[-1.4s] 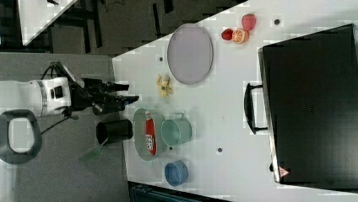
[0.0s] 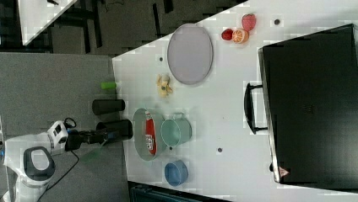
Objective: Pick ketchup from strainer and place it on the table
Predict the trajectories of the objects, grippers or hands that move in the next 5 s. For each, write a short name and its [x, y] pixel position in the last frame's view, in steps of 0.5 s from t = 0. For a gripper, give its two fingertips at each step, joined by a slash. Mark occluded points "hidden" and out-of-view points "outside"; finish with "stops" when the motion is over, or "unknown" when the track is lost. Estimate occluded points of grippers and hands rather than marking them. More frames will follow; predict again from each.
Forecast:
red ketchup bottle: [150, 134] [150, 134] [150, 134] [150, 134] [149, 133] [143, 134] [127, 128] [141, 109] [155, 90] [171, 78] [193, 93]
black robot gripper: [116, 133]/[115, 136] [117, 137]/[114, 140] [140, 140]/[138, 142] [151, 141]/[149, 143] [154, 142]/[152, 143] [149, 144]/[147, 146] [132, 139]/[130, 142] [146, 122]/[144, 125] [160, 105]/[157, 108] [175, 94]/[173, 97] [196, 109]/[194, 111]

